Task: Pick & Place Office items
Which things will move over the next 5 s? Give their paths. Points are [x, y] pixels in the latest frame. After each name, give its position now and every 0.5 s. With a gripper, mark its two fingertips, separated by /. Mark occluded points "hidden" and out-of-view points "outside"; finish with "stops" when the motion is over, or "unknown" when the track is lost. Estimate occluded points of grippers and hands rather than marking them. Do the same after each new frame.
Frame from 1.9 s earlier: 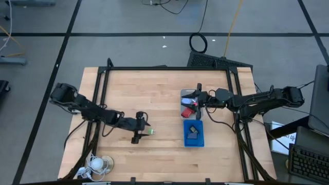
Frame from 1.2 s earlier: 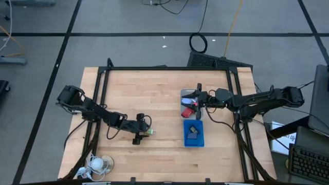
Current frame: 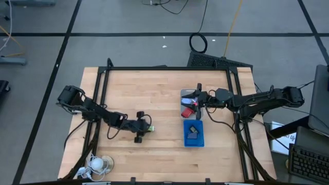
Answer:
green and white plug charger: [151, 128] [159, 121] [161, 111] [163, 109] [164, 111] [165, 112] [166, 112] [166, 111] [167, 111] [167, 111] [170, 110]
robot's left gripper: [151, 127]/[151, 131] [160, 119]/[160, 123] [162, 106]/[163, 111] [162, 106]/[163, 111] [164, 110]/[164, 114] [165, 109]/[165, 114] [166, 110]/[166, 114] [166, 110]/[166, 114] [166, 110]/[166, 115] [154, 104]/[154, 112] [132, 101]/[132, 108]
robot's right gripper: [182, 103]/[182, 97] [181, 105]/[182, 99] [178, 108]/[179, 102] [173, 109]/[174, 100] [167, 114]/[167, 104] [167, 115]/[166, 106] [167, 115]/[166, 107] [167, 113]/[166, 108] [167, 114]/[166, 110] [167, 115]/[166, 111] [169, 113]/[169, 109]

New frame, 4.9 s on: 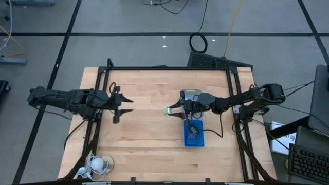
green and white plug charger: [168, 111] [178, 107] [183, 104] [185, 104] [187, 103] [189, 97] [191, 97] stops
robot's right gripper: [168, 114]/[168, 109] [179, 111]/[178, 107] [185, 106]/[185, 102] [186, 106]/[186, 102] [188, 106]/[188, 102] [190, 100]/[191, 96] [191, 99]/[192, 96] stops

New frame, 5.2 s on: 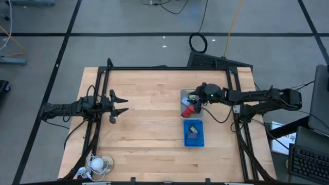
robot's right gripper: [187, 100]/[190, 94] [192, 96]/[193, 90] [209, 101]/[209, 94] [215, 99]/[216, 92] [212, 94]/[214, 87] [212, 104]/[212, 96] [215, 116]/[212, 108] [209, 113]/[207, 105] [206, 114]/[205, 107] stops

